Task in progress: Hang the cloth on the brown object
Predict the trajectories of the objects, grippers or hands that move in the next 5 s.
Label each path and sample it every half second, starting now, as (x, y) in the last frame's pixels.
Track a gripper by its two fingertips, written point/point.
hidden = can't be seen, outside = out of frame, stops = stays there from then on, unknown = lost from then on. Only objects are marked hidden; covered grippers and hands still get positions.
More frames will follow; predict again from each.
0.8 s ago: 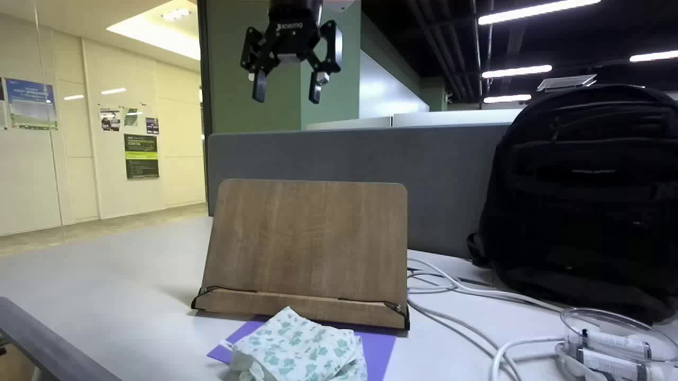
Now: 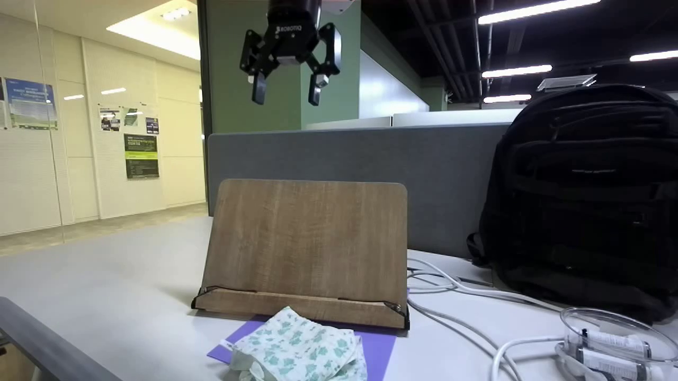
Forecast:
white cloth with green pattern: (298, 350) (298, 350) (298, 350) (298, 350) (298, 350) (298, 350) (298, 350) (298, 350) (299, 350) (297, 349) (283, 321)
gripper: (312, 104)/(261, 104) (316, 147)/(265, 153) (282, 210)/(227, 213) (279, 220)/(224, 222) (272, 250)/(216, 257) (268, 284)/(207, 295) (269, 327)/(203, 339) (272, 348)/(212, 358) (266, 349)/(242, 353) (250, 337)/(248, 337) (250, 255)/(249, 255)

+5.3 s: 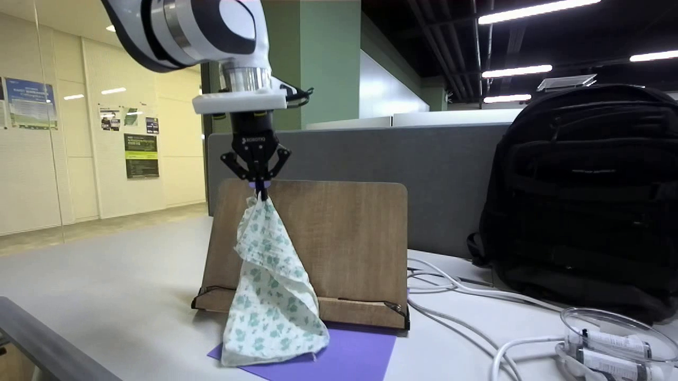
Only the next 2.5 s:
white cloth with green pattern: (271, 293) (265, 248) (267, 210) stops
gripper: (264, 200)/(263, 200) (274, 161)/(273, 161) (288, 141)/(287, 141) (301, 137)/(299, 137) (308, 136)/(292, 135) (309, 134)/(277, 135)

